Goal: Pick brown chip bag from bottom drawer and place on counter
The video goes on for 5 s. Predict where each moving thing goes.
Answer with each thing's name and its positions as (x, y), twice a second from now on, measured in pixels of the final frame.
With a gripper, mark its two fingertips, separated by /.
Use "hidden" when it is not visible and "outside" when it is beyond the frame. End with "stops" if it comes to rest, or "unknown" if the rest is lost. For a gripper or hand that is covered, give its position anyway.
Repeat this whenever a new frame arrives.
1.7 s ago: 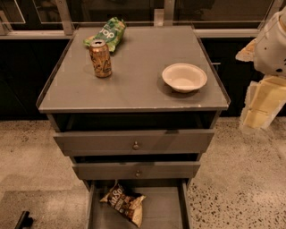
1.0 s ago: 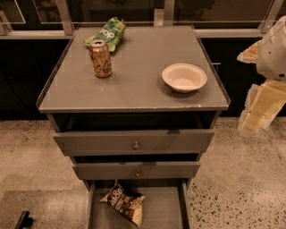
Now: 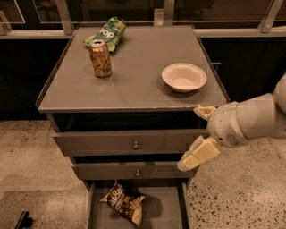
robot gripper: (180, 167)/(194, 110) (178, 163)/(197, 105) (169, 175)/(195, 119) (157, 192)/(188, 141) (150, 199)/(180, 153) (149, 200)/(179, 154) (143, 207)/(172, 161) (137, 214)/(165, 171) (135, 215)/(163, 173) (131, 217)/(160, 176) (125, 220)/(154, 180)

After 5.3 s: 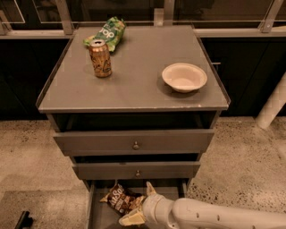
robot gripper: (120, 222)/(148, 182) (120, 223)/(148, 183) (117, 224)/(144, 184) (114, 225)/(139, 186) (112, 226)/(137, 188) (116, 222)/(138, 187) (117, 219)/(139, 186) (116, 218)/(139, 187) (115, 218)/(138, 189) (111, 220)/(134, 191) (109, 221)/(133, 193)

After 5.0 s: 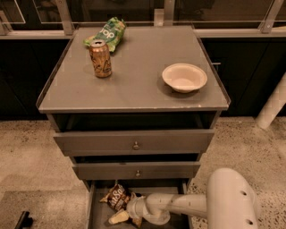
brown chip bag: (124, 204) (122, 206) (120, 208) (120, 209) (126, 208) (131, 207) (139, 204) (145, 200) (147, 199) (147, 196) (150, 193)
robot gripper: (109, 221)/(133, 193) (112, 218)/(129, 197) (114, 215)/(125, 201) (118, 212)/(125, 203) (125, 211)/(131, 202) (132, 209)/(138, 201) (140, 206)/(146, 199) (147, 202)/(152, 195) (149, 201)/(154, 194) (149, 198)/(154, 192) (153, 196)/(158, 189)

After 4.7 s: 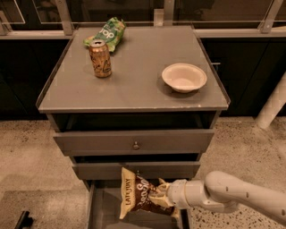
brown chip bag: (147, 195) (151, 192) (157, 187) (156, 185) (151, 174) (142, 151) (136, 139) (131, 127) (127, 101) (122, 85) (125, 80)
robot gripper: (149, 198)/(155, 191) (155, 195)/(160, 189) (161, 190)/(166, 184) (161, 188)/(166, 182) (158, 177)/(163, 169) (151, 152)/(156, 144) (147, 140)/(151, 130) (141, 126)/(144, 116) (132, 98)/(133, 88) (126, 81)/(128, 70) (129, 76)/(130, 65)

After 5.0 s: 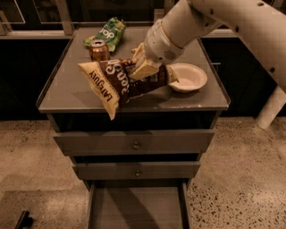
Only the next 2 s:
brown chip bag: (125, 80) (125, 76) (125, 75) (126, 77) (127, 86)
robot gripper: (129, 76)/(130, 65) (129, 72)/(131, 61) (130, 70)/(131, 59) (130, 73)/(130, 59) (131, 83)/(128, 56)

